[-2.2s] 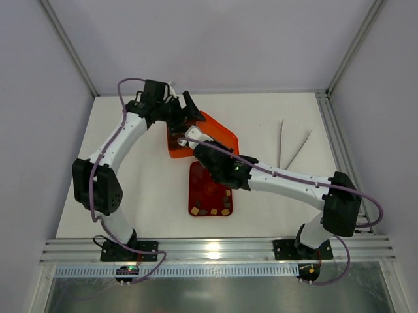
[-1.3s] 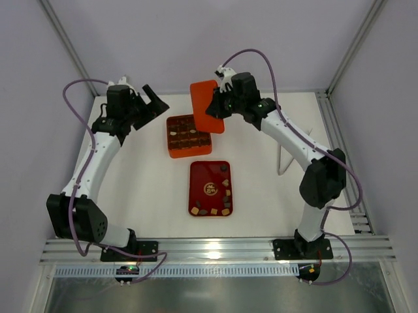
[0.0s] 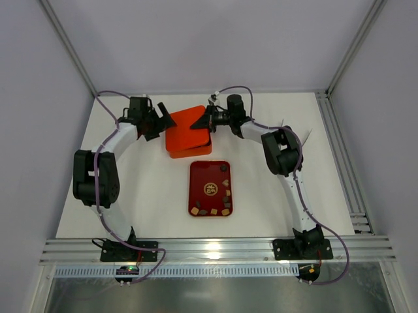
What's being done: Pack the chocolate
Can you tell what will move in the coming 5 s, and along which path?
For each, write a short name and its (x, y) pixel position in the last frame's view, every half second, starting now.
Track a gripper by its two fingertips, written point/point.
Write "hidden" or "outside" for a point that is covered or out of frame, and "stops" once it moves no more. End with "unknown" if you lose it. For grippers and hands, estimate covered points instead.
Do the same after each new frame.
orange lid: (187, 128) (189, 129) (190, 128) (191, 129) (193, 130) (194, 130) stops
robot's left gripper: (160, 135)/(176, 125) (162, 136)/(177, 126) (166, 138)/(181, 129) (170, 137)/(185, 128) (171, 135)/(186, 125) (173, 135)/(188, 126) (174, 136)/(189, 127) (174, 137)/(189, 128) stops
robot's right gripper: (190, 129)/(190, 130) (192, 129)/(193, 130) (194, 125)/(194, 127) (199, 128)/(200, 130) (206, 129)/(207, 132) (211, 130)/(212, 133) (215, 130)/(217, 133) (218, 134)/(221, 139) (218, 130)/(224, 137) (213, 137)/(221, 142) (215, 138)/(219, 140)

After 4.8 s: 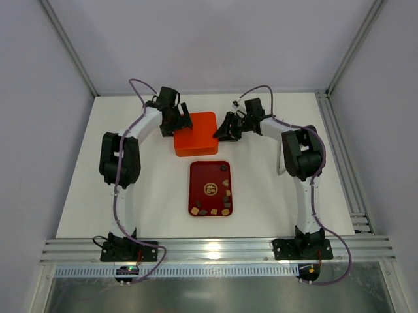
robot's left gripper: (175, 136)/(192, 129) (175, 136)/(192, 130) (175, 135)/(194, 130) (172, 128)/(189, 122) (173, 126)/(190, 120) (172, 125)/(189, 119) (171, 125)/(188, 119) (173, 124)/(189, 119) (175, 125)/(189, 120) (177, 128)/(189, 124) (180, 134)/(193, 129)
robot's right gripper: (214, 137)/(219, 140) (215, 138)/(220, 140) (211, 119)/(219, 123) (210, 120)/(218, 126) (210, 118)/(218, 123) (208, 115)/(215, 118) (209, 113)/(214, 116) (210, 113)/(214, 115) (210, 114)/(214, 115) (208, 117)/(216, 120) (209, 120)/(220, 123)

